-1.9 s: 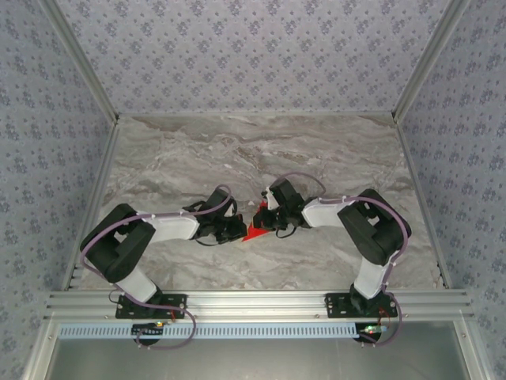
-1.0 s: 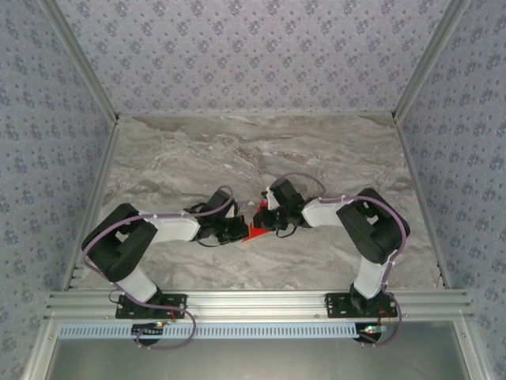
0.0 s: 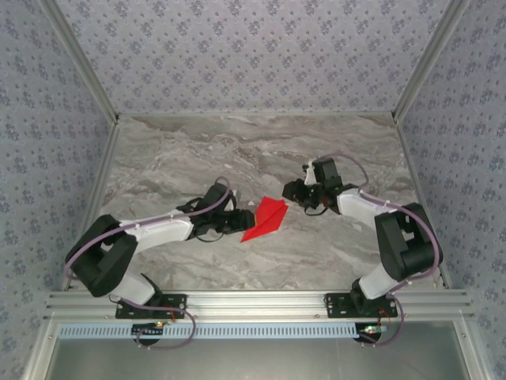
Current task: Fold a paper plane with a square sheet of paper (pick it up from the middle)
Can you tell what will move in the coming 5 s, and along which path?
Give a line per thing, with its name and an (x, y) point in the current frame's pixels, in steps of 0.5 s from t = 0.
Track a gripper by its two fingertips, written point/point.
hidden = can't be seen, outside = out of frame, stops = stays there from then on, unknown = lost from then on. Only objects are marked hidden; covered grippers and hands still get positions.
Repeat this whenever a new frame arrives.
red folded paper: (266, 218) (266, 218) (266, 218) (266, 218) (266, 218) (266, 218) (267, 193) (262, 182) (254, 182) (237, 187) (229, 204)
robot's left gripper: (244, 226)/(253, 223) (225, 210)/(249, 204) (217, 212)/(242, 205) (215, 211)/(239, 203) (214, 210)/(238, 202) (214, 214)/(236, 204) (231, 211)/(246, 198) (251, 200)/(259, 188) (256, 189)/(257, 187) (233, 187)/(235, 187) (221, 201)/(227, 202)
robot's right gripper: (282, 194)/(287, 197) (269, 211)/(278, 217) (265, 203)/(273, 209) (270, 207)/(279, 213) (265, 206)/(271, 211) (262, 213)/(264, 215) (267, 184)/(267, 184) (260, 177)/(260, 177) (258, 178)/(258, 180) (280, 181)/(292, 192) (292, 195)/(310, 205)

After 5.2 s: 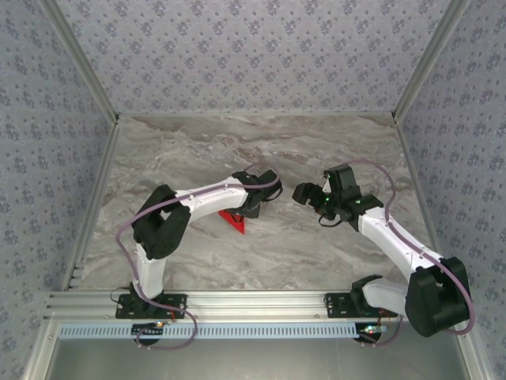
red folded paper: (235, 211) (235, 209) (235, 209) (237, 211) (246, 213) (249, 214) stops
robot's left gripper: (232, 207)/(244, 209) (223, 193)/(250, 189) (180, 214)/(203, 201) (179, 219)/(200, 204) (186, 218)/(206, 202) (199, 217)/(218, 203) (212, 219)/(230, 205) (228, 225)/(240, 215) (235, 227)/(243, 220) (239, 223)/(245, 217) (246, 216)/(246, 216)
robot's right gripper: (295, 196)/(313, 206) (282, 205)/(303, 211) (232, 219)/(245, 219) (229, 219)/(239, 218) (244, 228)/(253, 224) (253, 222)/(265, 221) (251, 220)/(260, 222) (255, 220)/(263, 222) stops

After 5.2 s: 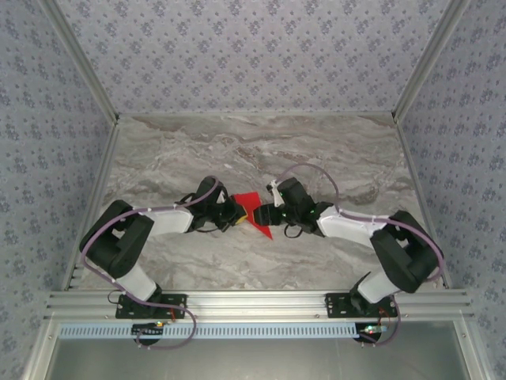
robot's left gripper: (246, 216)/(246, 216) (247, 215)/(247, 215) (247, 214)/(247, 214) (244, 214)/(245, 212) (216, 199)/(223, 190) (229, 217)/(234, 212) (238, 218)/(241, 215) (245, 214)/(247, 212) (247, 213)/(249, 211) (245, 219)/(247, 217) (248, 214)/(250, 213)
robot's right gripper: (255, 216)/(269, 212) (252, 230)/(264, 215) (253, 226)/(259, 217) (254, 221)/(254, 220) (252, 222)/(253, 222) stops

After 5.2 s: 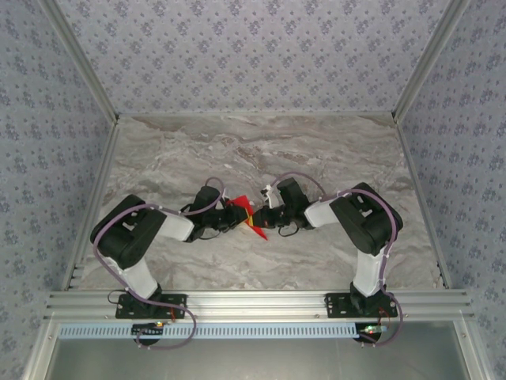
robot's right gripper: (250, 223)/(250, 223) (249, 223)/(252, 224) (253, 227)/(257, 228) (255, 229)/(256, 229) (256, 229)/(260, 229) (260, 233)/(262, 233) (260, 233)/(262, 234) (262, 237)/(264, 237) (264, 241)/(266, 241) (260, 225)/(264, 225) (253, 230)/(254, 230)

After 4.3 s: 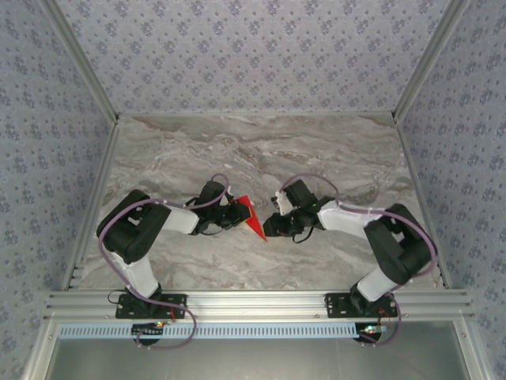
robot's right gripper: (264, 234)/(270, 234) (253, 228)/(254, 228) (254, 230)/(254, 230) (256, 234)/(257, 233) (263, 241)/(263, 241) (269, 246)/(270, 246) (257, 239)/(257, 239) (265, 247)/(266, 247) (259, 230)/(259, 230) stops

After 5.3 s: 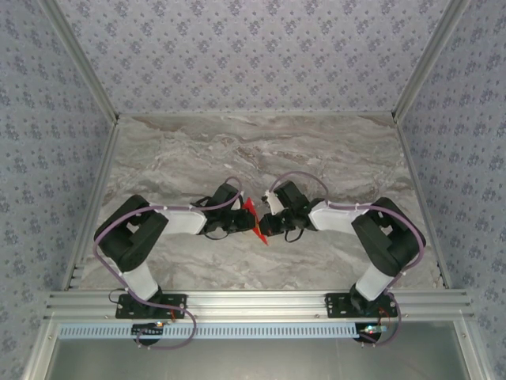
robot's left gripper: (252, 225)/(254, 224) (252, 225)/(254, 224) (251, 224)/(255, 224) (240, 212)/(245, 212) (228, 202)/(232, 202) (225, 193)/(229, 192) (251, 219)/(252, 219) (249, 219)/(250, 219) (234, 203)/(235, 203) (220, 192)/(221, 192) (220, 194)/(236, 190)
robot's right gripper: (259, 230)/(259, 230) (260, 235)/(260, 235) (260, 237)/(260, 237) (259, 237)/(259, 237) (259, 237)/(259, 237) (259, 237)/(259, 237) (259, 237)/(259, 237) (259, 237)/(259, 237) (259, 237)/(259, 237) (259, 237)/(259, 237) (275, 213)/(289, 213)

